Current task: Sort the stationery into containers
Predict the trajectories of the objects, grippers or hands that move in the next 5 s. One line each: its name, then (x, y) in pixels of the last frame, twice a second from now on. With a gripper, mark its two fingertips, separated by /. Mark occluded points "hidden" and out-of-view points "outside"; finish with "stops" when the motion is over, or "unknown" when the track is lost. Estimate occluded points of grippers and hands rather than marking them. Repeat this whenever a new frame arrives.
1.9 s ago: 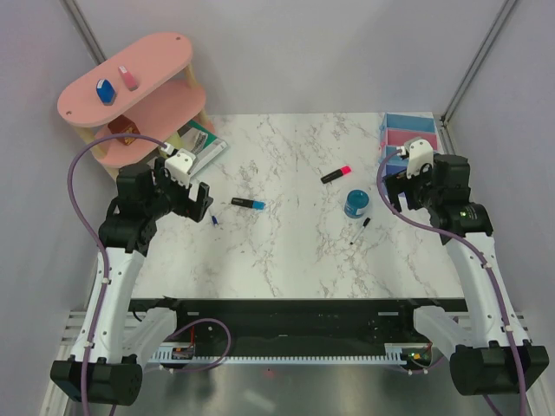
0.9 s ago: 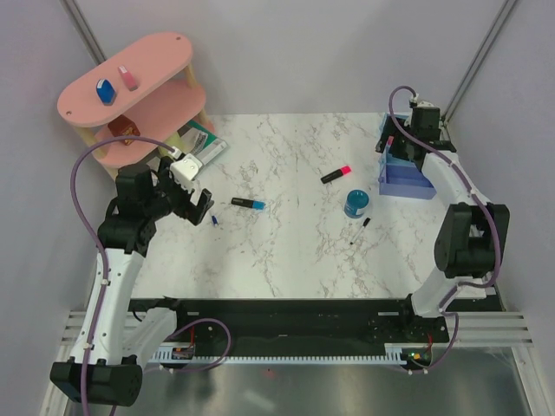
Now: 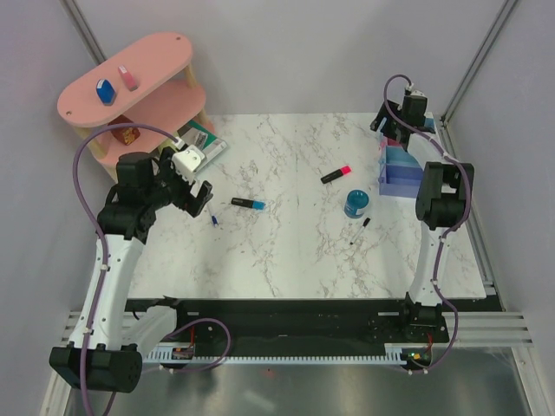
blue, pink and purple four-bin organizer: (408, 155) (399, 153) (385, 151) (361, 153) (331, 157) (301, 166) (294, 171) stops
black highlighter with pink cap: (336, 174) (336, 174) (336, 174) (324, 180) (311, 191) (303, 206) (306, 214) stops
robot's left gripper: (187, 172)/(211, 194) (188, 171)/(212, 192) (187, 170)/(211, 192) (184, 169)/(209, 192) (178, 170)/(204, 191) (172, 173)/(200, 195) (173, 178)/(200, 199) (178, 180)/(204, 201) (208, 188)/(223, 208) (221, 182)/(232, 202) (230, 185)/(235, 208)
robot's right gripper: (373, 125)/(392, 132) (353, 129)/(374, 130) (334, 140)/(354, 134) (311, 155)/(328, 143) (281, 175)/(294, 158) (262, 194)/(271, 175) (270, 210)/(275, 189) (272, 204)/(278, 182) (281, 211)/(291, 190) (298, 227)/(309, 211) (302, 229)/(313, 214)

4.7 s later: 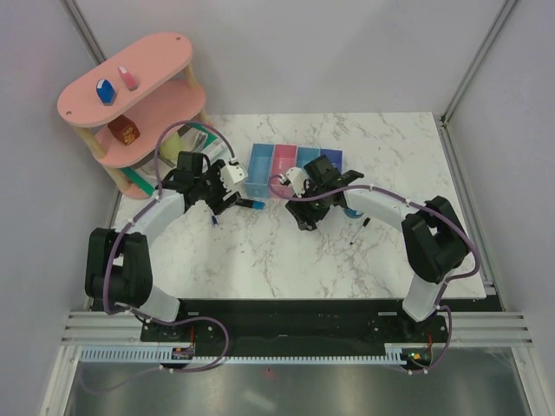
black highlighter with blue cap: (248, 204) (248, 204) (248, 204) (247, 206) (245, 210) (243, 218) stops
robot's left gripper: (223, 183)/(233, 204) (233, 182)/(236, 204) (241, 194)/(240, 214) (245, 202)/(244, 210) (242, 206)/(242, 206) (240, 221)/(239, 225) (240, 220)/(239, 231) (243, 205)/(242, 217) (245, 205)/(240, 222) (246, 206)/(241, 221) (244, 215)/(242, 221)

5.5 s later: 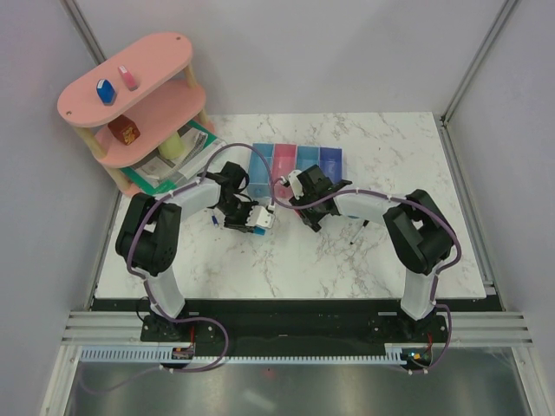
black highlighter with pink cap: (307, 219) (311, 224) (306, 202) (308, 178) (305, 165) (305, 162) (308, 172) stops
black highlighter with blue cap: (249, 228) (251, 238) (263, 217) (270, 197) (280, 172) (283, 167) (284, 162) (290, 157) (301, 161) (307, 162) (311, 176)
robot's left gripper: (248, 226)/(246, 232) (249, 237)/(247, 243) (261, 218)/(261, 224) (267, 198)/(269, 203) (279, 172)/(281, 176) (280, 167)/(283, 171) (281, 163)/(284, 167) (286, 160)/(290, 163) (299, 162)/(302, 164) (306, 163)/(309, 164) (304, 166)/(310, 167)
robot's right gripper: (305, 222)/(310, 217) (310, 227)/(315, 222) (302, 206)/(307, 201) (305, 179)/(311, 175) (300, 166)/(306, 163) (302, 162)/(308, 159) (304, 161)/(317, 155) (331, 146)/(345, 141) (343, 157)/(358, 152) (346, 168)/(360, 163) (348, 193)/(363, 186)

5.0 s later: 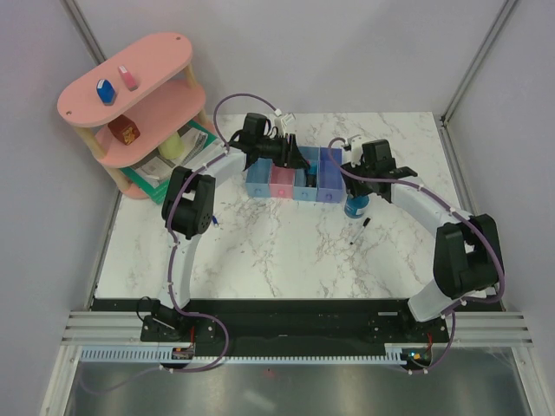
blue, pink and purple four-bin organizer: (294, 172) (294, 172) (294, 172) (294, 172) (294, 172) (306, 174) stops
black highlighter with blue cap: (311, 176) (312, 178) (312, 178) (312, 178) (313, 178) (323, 178) stops
robot's left gripper: (304, 166)/(310, 167) (302, 165)/(308, 166) (270, 149)/(279, 154) (257, 159)/(267, 164) (259, 162)/(269, 167) (272, 169)/(280, 174) (269, 162)/(279, 168) (277, 151)/(285, 157) (295, 166)/(298, 168) (295, 176)/(296, 177) (298, 176)/(299, 177)
robot's right gripper: (348, 191)/(362, 184) (348, 203)/(363, 195) (347, 202)/(363, 194) (355, 194)/(372, 185) (361, 193)/(378, 185) (361, 194)/(378, 186) (360, 196)/(377, 188) (373, 176)/(392, 171) (384, 169)/(403, 167) (381, 170)/(400, 168) (377, 172)/(395, 170)

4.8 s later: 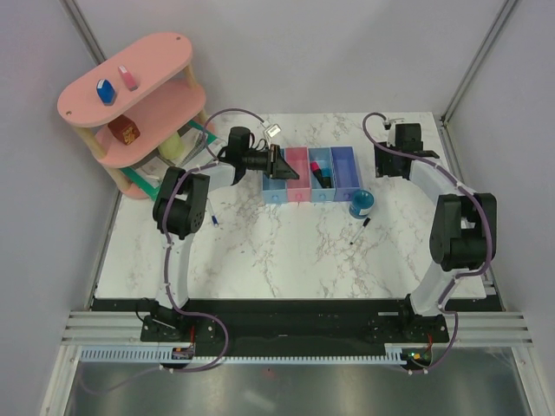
round blue jar: (362, 205) (362, 205) (362, 205) (362, 205) (362, 205) (362, 205) (361, 204) (359, 201) (337, 188) (320, 171) (316, 166)
robot's left gripper: (298, 177)/(299, 178) (296, 170)/(298, 171) (284, 167)/(287, 170) (272, 177)/(276, 181) (257, 181)/(268, 189) (249, 184)/(261, 194) (248, 186)/(260, 196) (247, 190)/(259, 199) (265, 192)/(274, 205) (263, 175)/(275, 203) (277, 159)/(291, 188)
robot's right gripper: (379, 172)/(398, 170) (368, 176)/(386, 174) (359, 175)/(376, 172) (360, 173)/(380, 167) (359, 186)/(381, 175) (355, 209)/(377, 197) (348, 212)/(368, 201) (353, 208)/(369, 199) (329, 191)/(339, 181) (318, 173)/(319, 168) (318, 168)/(316, 164)

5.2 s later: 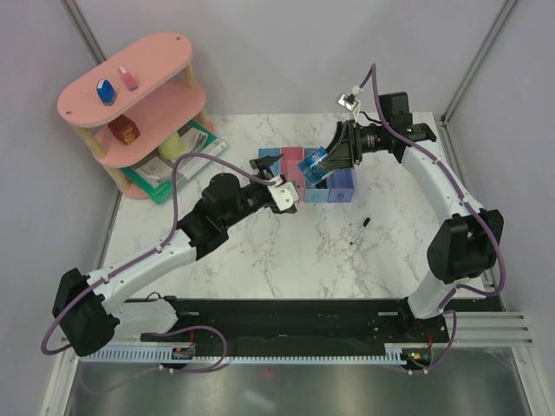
round blue jar: (316, 166) (315, 166) (312, 169) (313, 170) (313, 170) (312, 168) (311, 167) (307, 167) (304, 168) hidden (273, 166)
robot's left gripper: (284, 155)/(299, 185) (299, 162)/(313, 193) (303, 161)/(316, 192) (305, 160)/(317, 187) (306, 161)/(316, 186) (305, 161)/(316, 186) (302, 159)/(313, 184) (300, 159)/(312, 183) (291, 153)/(300, 178) (265, 130)/(277, 149) (267, 156)/(277, 170)
robot's right gripper: (318, 168)/(315, 164) (317, 169)/(314, 165) (315, 172)/(312, 167) (316, 173)/(312, 167) (316, 173)/(313, 168) (316, 173)/(312, 168) (319, 170)/(314, 165) (323, 165)/(318, 161) (358, 147)/(361, 144) (364, 158)/(375, 153) (364, 168)/(376, 163)

